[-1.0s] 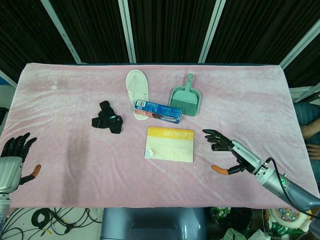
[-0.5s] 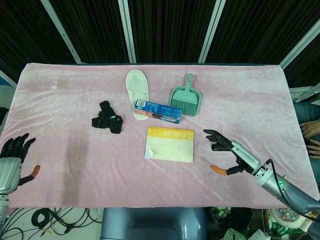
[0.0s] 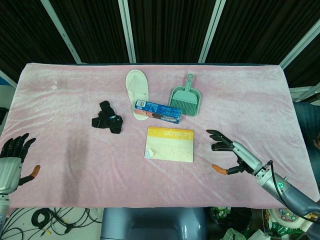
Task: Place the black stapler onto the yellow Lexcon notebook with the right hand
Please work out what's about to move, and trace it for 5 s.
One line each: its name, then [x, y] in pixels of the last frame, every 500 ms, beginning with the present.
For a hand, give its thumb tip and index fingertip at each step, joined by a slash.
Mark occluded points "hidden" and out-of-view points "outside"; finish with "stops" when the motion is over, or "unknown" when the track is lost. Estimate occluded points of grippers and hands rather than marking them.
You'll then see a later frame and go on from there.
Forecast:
black stapler: [226, 146] [226, 146] [226, 146] [226, 146] [226, 146] [226, 146] [223, 145] [208, 144] [190, 138] [172, 140] [172, 142]
right robot hand: [212, 165]/[206, 130] [228, 153]/[225, 124] [233, 150]/[232, 127] [229, 151]/[228, 133] [226, 150]/[225, 136] [224, 150]/[224, 140] [221, 148]/[221, 139] [206, 147]/[206, 138] [187, 141]/[188, 132] [169, 142]/[170, 134] [168, 144]/[168, 136]

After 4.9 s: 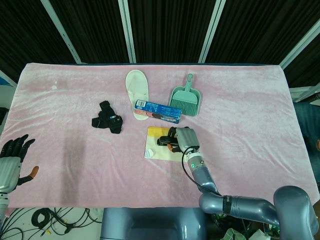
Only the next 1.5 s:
right robot hand: [168, 144]/[169, 136] [169, 145]/[167, 136] [176, 150]/[175, 127] [202, 146]/[201, 120]

